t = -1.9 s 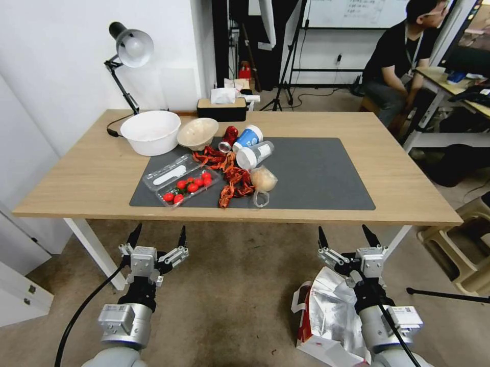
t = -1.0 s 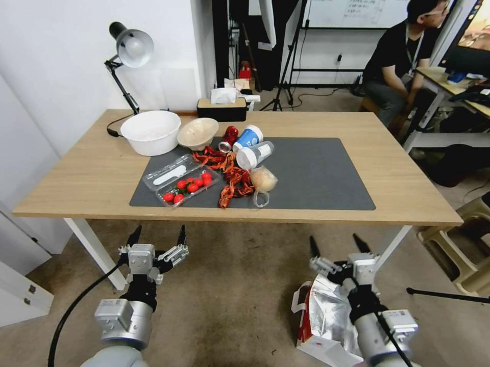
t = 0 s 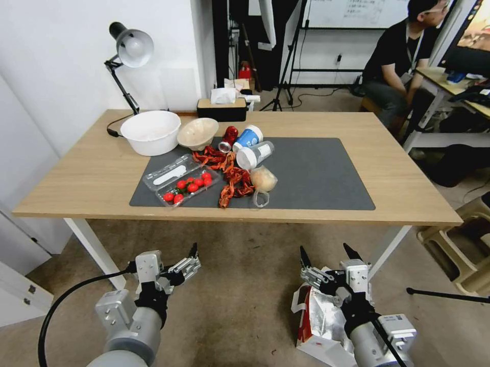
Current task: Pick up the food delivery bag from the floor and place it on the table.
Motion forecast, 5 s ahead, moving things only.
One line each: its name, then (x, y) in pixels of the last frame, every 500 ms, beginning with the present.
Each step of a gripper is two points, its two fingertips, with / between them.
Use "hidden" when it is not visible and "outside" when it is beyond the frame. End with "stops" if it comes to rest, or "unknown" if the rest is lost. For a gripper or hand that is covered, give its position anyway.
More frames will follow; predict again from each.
white and red delivery bag: (335, 320) (335, 320) (336, 319) (336, 317) (338, 316) (339, 314) (341, 312) (343, 310) (346, 308) (348, 306) (350, 304)
robot's left gripper: (158, 252)/(196, 244) (155, 252)/(194, 242) (154, 254)/(193, 244) (152, 251)/(190, 241) (151, 248)/(189, 238) (152, 247)/(191, 237) (151, 245)/(190, 236) stops
robot's right gripper: (344, 245)/(302, 248) (344, 245)/(303, 248) (344, 246)/(302, 249) (343, 247)/(301, 250) (342, 248)/(301, 251) (344, 249)/(303, 252) (345, 251)/(304, 253) (345, 252)/(304, 254) stops

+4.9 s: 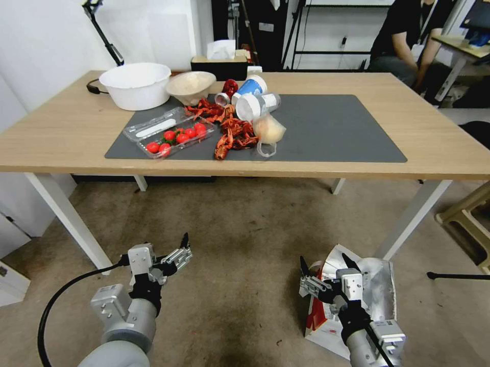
white and red delivery bag: (350, 304) (352, 302) (354, 300) (357, 297) (360, 295) (363, 292) (366, 290) (369, 288) (371, 286) stops
robot's right gripper: (343, 255)/(302, 258) (343, 255)/(302, 258) (343, 255)/(302, 258) (341, 256)/(301, 259) (342, 257)/(302, 260) (342, 257)/(302, 260) (343, 257)/(303, 260) (342, 259)/(302, 262) (341, 260)/(302, 263) (342, 259)/(303, 262) (395, 237)/(351, 237)

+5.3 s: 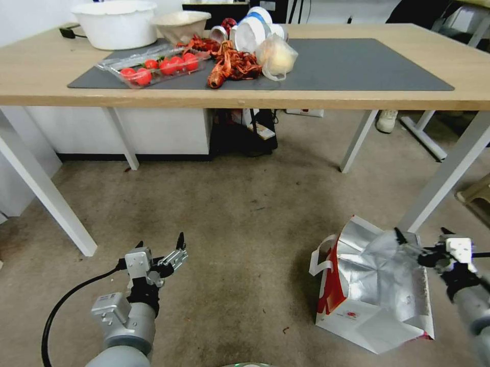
white and red delivery bag: (372, 285) (372, 285) (372, 285) (372, 285) (373, 284) (352, 295) (331, 306) (314, 316) (315, 320) (309, 322) (307, 326)
robot's left gripper: (145, 242)/(183, 233) (143, 243)/(182, 234) (140, 243)/(179, 234) (140, 243)/(179, 234) (139, 240)/(178, 231) (138, 240)/(177, 230) stops
robot's right gripper: (444, 229)/(398, 229) (452, 232)/(411, 233) (429, 244)/(393, 245) (414, 249)/(395, 250) (397, 246)/(396, 246) (344, 212)/(344, 212) (326, 231)/(326, 231) (335, 250)/(335, 250) (334, 256)/(335, 256) (327, 258)/(327, 258) (324, 262)/(324, 263)

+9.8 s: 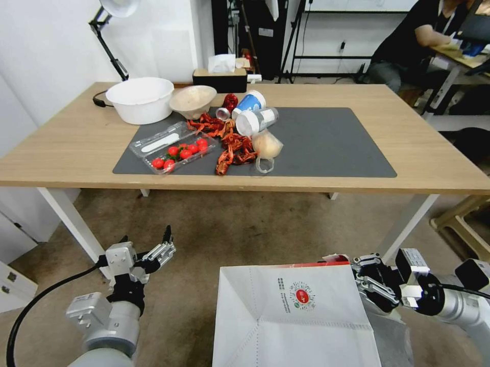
white and red delivery bag: (305, 330) (304, 330) (304, 332) (305, 332) (305, 333) (304, 334) (303, 334) (303, 333) (303, 331) (334, 272) (371, 198)
robot's right gripper: (322, 267)/(322, 267) (322, 267)/(322, 267) (321, 268)/(321, 268) (322, 269)/(322, 269) (322, 271)/(322, 271) (321, 271)/(321, 271) (321, 271)/(321, 271) (321, 271)/(321, 271) (321, 270)/(321, 271) (354, 254)/(354, 254) (456, 118)/(456, 118)

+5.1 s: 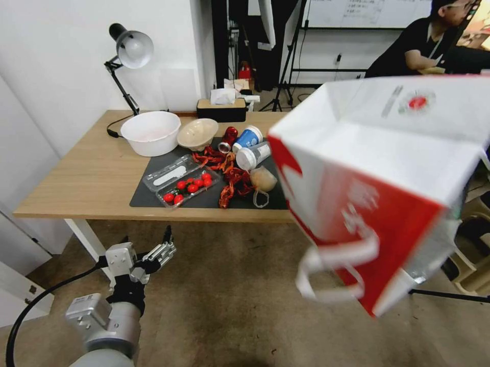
white and red delivery bag: (379, 183) (389, 149) (384, 144) (381, 143) (377, 143) (371, 141) (360, 131) (355, 130) stops
robot's right gripper: (464, 96)/(464, 96) (458, 78)/(458, 78) (441, 94)/(441, 94) (439, 97)/(439, 97) (431, 102)/(431, 102) (432, 101)/(429, 97) (437, 106)/(425, 91) (440, 114)/(416, 97) (416, 144)/(379, 146) (389, 223)/(353, 224) (377, 230)/(343, 230)

